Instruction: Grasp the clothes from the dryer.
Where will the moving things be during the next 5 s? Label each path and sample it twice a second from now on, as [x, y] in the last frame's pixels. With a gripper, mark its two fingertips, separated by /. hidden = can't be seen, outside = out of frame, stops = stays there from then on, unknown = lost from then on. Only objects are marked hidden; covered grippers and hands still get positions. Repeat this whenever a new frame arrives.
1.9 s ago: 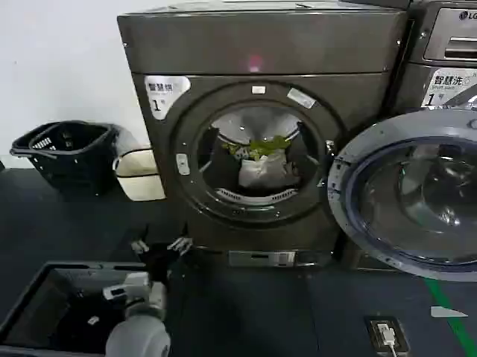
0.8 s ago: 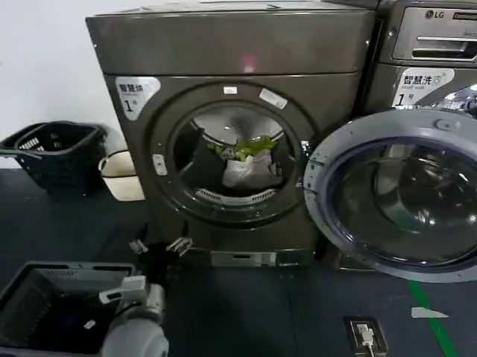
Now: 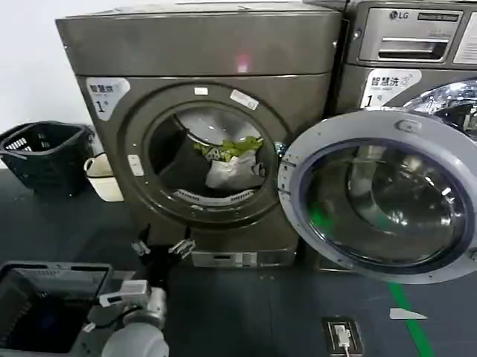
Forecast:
light grey garment: [233, 172] [227, 173] [227, 176] [227, 185] [224, 193] [224, 203] [223, 213] [222, 225] [221, 234] stops
black two-finger gripper: [149, 224]/[188, 223] [149, 219]/[188, 216] [152, 216]/[192, 214] [155, 214]/[194, 212] [156, 213]/[194, 211] [155, 212]/[194, 210] [154, 210]/[194, 209] [154, 210]/[193, 209] [160, 208]/[194, 207] [175, 205]/[202, 205] [192, 189]/[212, 190]

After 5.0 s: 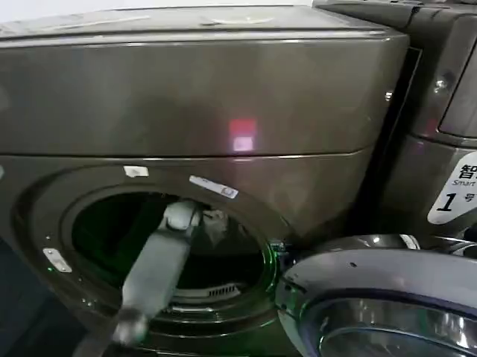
light grey garment: [221, 233] [221, 233] [222, 233] [223, 234] [223, 234] [224, 233] [225, 232] [219, 227] [210, 220] [204, 217] [203, 218]
black two-finger gripper: [192, 189]/[212, 190] [198, 197]/[216, 200] [205, 203]/[223, 206] [211, 209]/[229, 212] [216, 212]/[232, 215] [217, 213]/[229, 215] [218, 214]/[226, 216] [213, 211]/[219, 213] [204, 207]/[210, 208] [198, 204]/[203, 205] [196, 206]/[201, 207]

